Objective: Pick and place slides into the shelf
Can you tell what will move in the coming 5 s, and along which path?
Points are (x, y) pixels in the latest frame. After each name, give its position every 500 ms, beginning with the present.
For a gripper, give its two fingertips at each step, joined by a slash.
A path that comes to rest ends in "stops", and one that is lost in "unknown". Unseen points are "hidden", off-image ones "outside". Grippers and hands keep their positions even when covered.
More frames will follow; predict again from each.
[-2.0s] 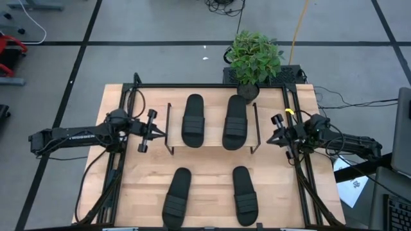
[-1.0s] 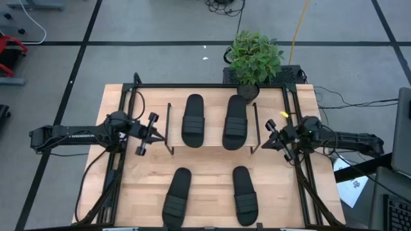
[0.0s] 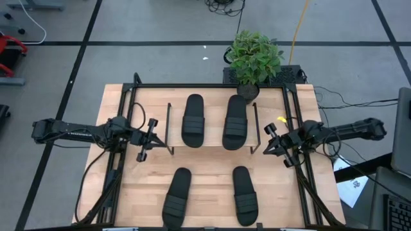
black slide sandal: (245, 196) (245, 196) (245, 196) (245, 196) (245, 196) (245, 196) (245, 196) (245, 196) (247, 196) (240, 189) (235, 183)
robot's right gripper: (265, 152)/(265, 152) (257, 152)/(257, 152) (255, 154)/(255, 154) (249, 176)/(243, 165) (250, 201)/(245, 188) (248, 201)/(246, 189) (250, 198)/(249, 187) (248, 203)/(247, 192) (248, 207)/(248, 202) (241, 201)/(241, 200) (235, 194)/(235, 194)

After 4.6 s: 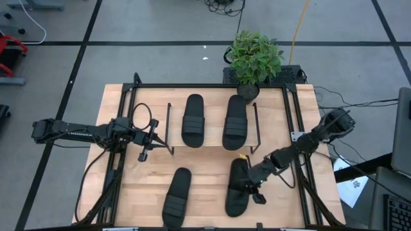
black slide sandal: (238, 187) (234, 181) (234, 178) (233, 182) (232, 185) (232, 185) (232, 185) (232, 185) (232, 185) (231, 181) (232, 171)
robot's right gripper: (239, 199)/(239, 198) (235, 193)/(235, 193) (234, 190)/(233, 189) (234, 191)/(232, 186) (234, 195)/(232, 189) (237, 210)/(237, 209) outside (227, 226)/(227, 226) (229, 218)/(229, 218) (227, 210)/(227, 210) (227, 199)/(227, 199)

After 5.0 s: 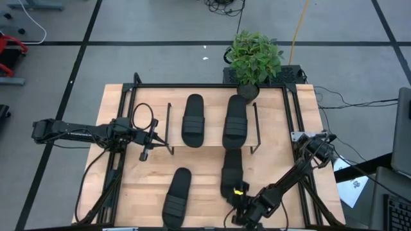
black slide sandal: (232, 171) (233, 162) (234, 155) (235, 150) (235, 149) (236, 149) (236, 148) stops
robot's right gripper: (227, 199)/(227, 199) (227, 188)/(227, 188) (227, 183)/(227, 183) (228, 177)/(228, 177) (228, 184)/(228, 184) (236, 192)/(236, 192) (236, 181)/(236, 181) (233, 172)/(233, 172) (230, 175)/(230, 175) (233, 183)/(233, 183) (242, 164)/(242, 164)

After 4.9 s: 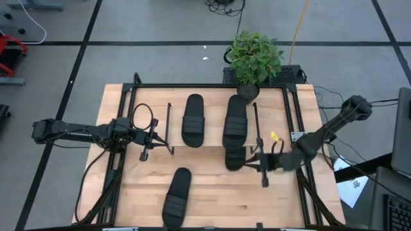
robot's left gripper: (169, 144)/(169, 145) (169, 144)/(169, 145) (169, 144)/(169, 146) (169, 144)/(169, 145) (169, 144)/(169, 145) (163, 159)/(163, 160) (161, 179)/(161, 180) (166, 197)/(166, 197) (169, 201)/(165, 208) (171, 193)/(164, 205) (174, 191)/(168, 203)
robot's right gripper: (241, 164)/(241, 164) (252, 153)/(252, 153) (257, 144)/(257, 144) (266, 149)/(266, 149) (265, 159)/(265, 159) (268, 164)/(268, 164) (268, 164)/(268, 164) (267, 161)/(267, 161) stops

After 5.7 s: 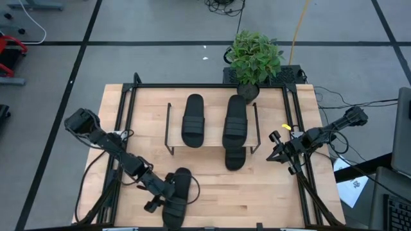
black slide sandal: (177, 198) (181, 194) (191, 182) (191, 182) (191, 183) (192, 181) (195, 174) stops
robot's left gripper: (176, 198)/(170, 206) (178, 200)/(178, 200) (185, 191)/(185, 191) (187, 188)/(187, 188) (185, 191)/(185, 191) (187, 189)/(187, 189) (191, 179)/(191, 179) (194, 176)/(191, 179) (195, 170)/(192, 176) (184, 197)/(183, 198) (185, 216)/(185, 216)

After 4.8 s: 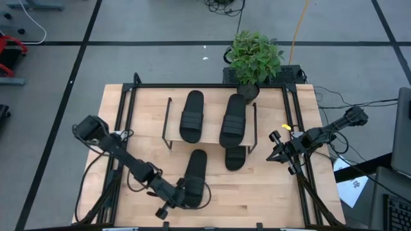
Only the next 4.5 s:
black slide sandal: (195, 178) (196, 172) (197, 166) (197, 157) (197, 148) (197, 146) stops
robot's left gripper: (185, 209)/(185, 209) (190, 210)/(190, 210) (195, 191)/(195, 191) (201, 178)/(201, 178) (201, 173)/(201, 173) (198, 177)/(198, 178) (196, 176)/(196, 176) (195, 169)/(195, 169) (187, 165)/(187, 165) (164, 139)/(164, 139)

